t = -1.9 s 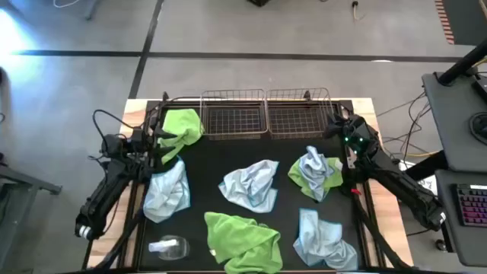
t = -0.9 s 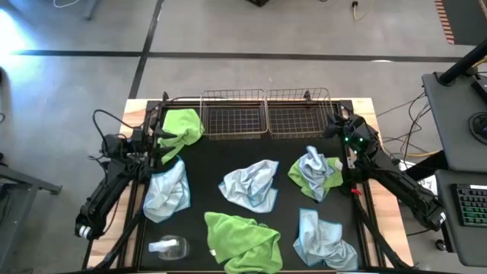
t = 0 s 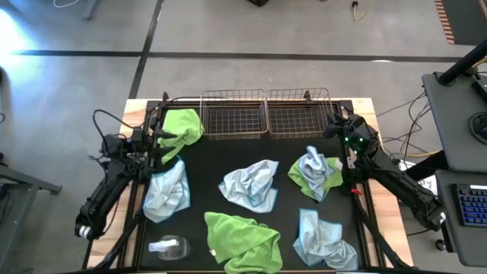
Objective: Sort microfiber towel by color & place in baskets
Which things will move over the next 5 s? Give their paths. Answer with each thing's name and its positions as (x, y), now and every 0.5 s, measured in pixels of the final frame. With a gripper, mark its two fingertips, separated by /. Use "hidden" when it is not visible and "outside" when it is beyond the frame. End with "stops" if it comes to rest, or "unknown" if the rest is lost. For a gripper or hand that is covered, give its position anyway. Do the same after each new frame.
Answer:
robot's left gripper: (178, 137)/(176, 147) (178, 137)/(176, 147) (178, 137)/(176, 147) (178, 137)/(176, 147) (178, 137)/(176, 147) (178, 137)/(176, 146) (173, 121)/(174, 129) (148, 97)/(153, 100) stops

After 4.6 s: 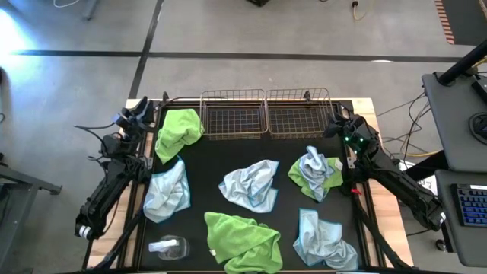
robot's left gripper: (148, 97)/(153, 100) (148, 97)/(152, 100) (147, 97)/(151, 99) (153, 98)/(155, 101) (157, 103)/(164, 104) (158, 121)/(165, 121) (166, 121)/(173, 121) (171, 106)/(178, 109) (179, 113)/(185, 116) (176, 127)/(182, 129) (175, 133)/(182, 135)

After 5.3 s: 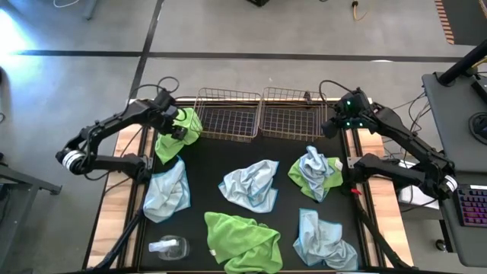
green microfiber towel: (178, 132) (178, 132) (178, 132) (177, 132) (179, 118) (195, 98) (215, 106) (216, 108) (225, 120) stops
robot's left gripper: (174, 134)/(180, 136) (174, 124)/(181, 127) (180, 125)/(181, 125) (177, 124)/(177, 124) (176, 97)/(176, 97) (191, 71)/(191, 71) (212, 82)/(212, 82) (214, 86)/(214, 87) (210, 87)/(213, 91) (204, 96)/(208, 101) (185, 120)/(189, 123)

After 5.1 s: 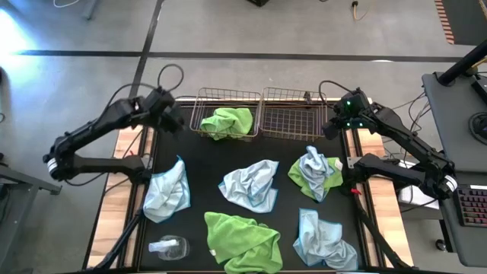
light blue microfiber towel: (167, 192) (167, 192) (167, 192) (167, 192) (167, 192) (167, 192) (167, 192) (167, 192) (176, 187) (189, 177) (204, 162)
robot's left gripper: (182, 126)/(186, 129) (176, 149)/(179, 153) (170, 156)/(173, 160) (170, 171)/(172, 175) (173, 176)/(175, 181) (174, 183)/(175, 188) (176, 188)/(178, 193) (175, 187)/(177, 192) (179, 189)/(179, 189) (194, 176)/(194, 176) (209, 144)/(209, 144)

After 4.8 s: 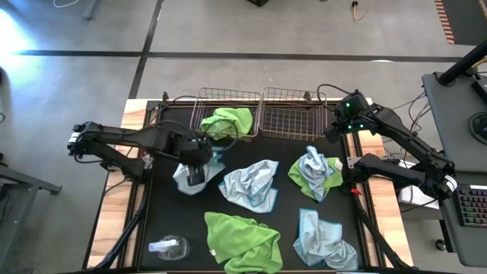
light blue microfiber towel: (197, 170) (215, 150) (234, 129) (251, 109) (263, 92) (275, 75) (282, 79) (286, 97) (288, 113) (288, 123) (288, 123)
robot's left gripper: (204, 161)/(204, 161) (218, 125)/(218, 125) (232, 98)/(232, 98) (249, 84)/(249, 84) (274, 64)/(274, 64) (278, 50)/(278, 50) (283, 51)/(283, 51) (289, 83)/(289, 83) (282, 92)/(283, 97) (262, 100)/(264, 106) (243, 102)/(245, 107)
robot's right gripper: (329, 127)/(334, 124) (329, 127)/(334, 124) (329, 127)/(334, 123) (326, 122)/(331, 118) (323, 115)/(329, 112) (323, 116)/(328, 112) (323, 116)/(328, 112) (323, 116)/(328, 112) (323, 116)/(328, 112) (322, 124)/(327, 121) (321, 128)/(325, 125)

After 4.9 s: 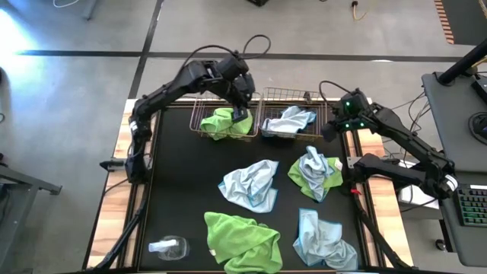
robot's left gripper: (249, 101)/(250, 107) (219, 106)/(221, 111) (206, 131)/(208, 135) (206, 144)/(207, 148) (204, 144)/(205, 149) stops
robot's right gripper: (321, 127)/(326, 124) (319, 130)/(324, 126) (316, 133)/(320, 130) (313, 149)/(315, 146) (320, 173)/(322, 168) (326, 169)/(327, 162) (320, 172)/(321, 165) (313, 173)/(313, 167) (312, 176)/(313, 170) (309, 177)/(309, 171) (309, 175)/(309, 174)

